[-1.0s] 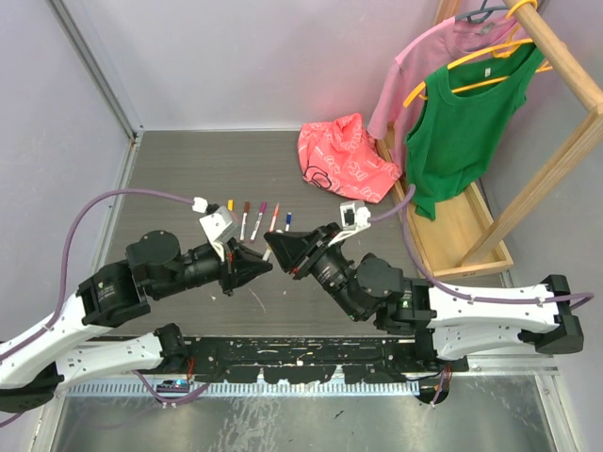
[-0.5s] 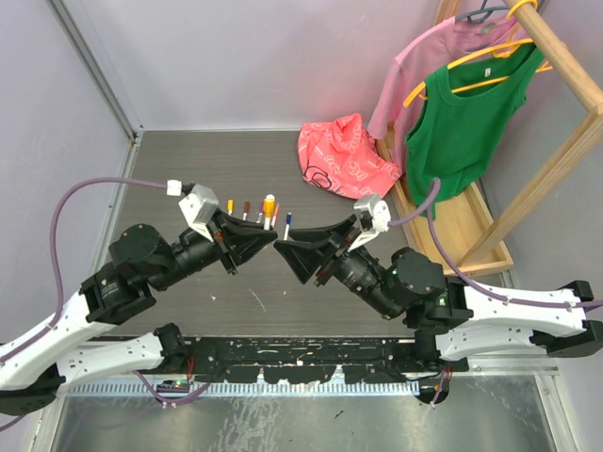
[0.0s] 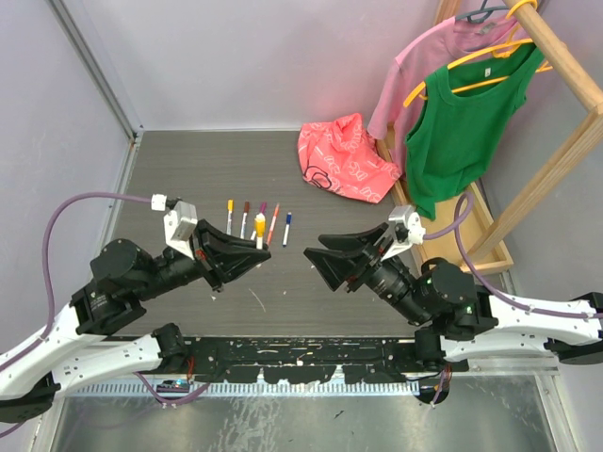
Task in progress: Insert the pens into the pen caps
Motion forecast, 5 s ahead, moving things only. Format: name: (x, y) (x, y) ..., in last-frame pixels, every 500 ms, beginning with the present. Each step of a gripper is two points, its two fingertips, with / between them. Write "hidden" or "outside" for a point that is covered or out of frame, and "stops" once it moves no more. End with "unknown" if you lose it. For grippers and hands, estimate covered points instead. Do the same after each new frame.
white pen with yellow cap: (259, 238) (264, 244) (285, 236) (305, 233) stops
robot's left gripper: (270, 249)/(271, 250) (274, 254)/(274, 256) (285, 248)/(287, 249) (302, 245)/(304, 245) (300, 237)/(302, 238) (303, 236)/(304, 236) (299, 238)/(303, 238) (297, 236)/(305, 237) (290, 200)/(303, 201) (225, 225)/(249, 230) (179, 254)/(214, 258)
robot's right gripper: (303, 249)/(316, 236) (300, 256)/(318, 245) (329, 245)/(355, 245) (346, 256)/(375, 260) (346, 261)/(374, 265) (346, 263)/(374, 267) (345, 264)/(373, 268) (346, 266)/(374, 269) (361, 252)/(391, 257) (374, 245)/(407, 248) (381, 241)/(416, 244)

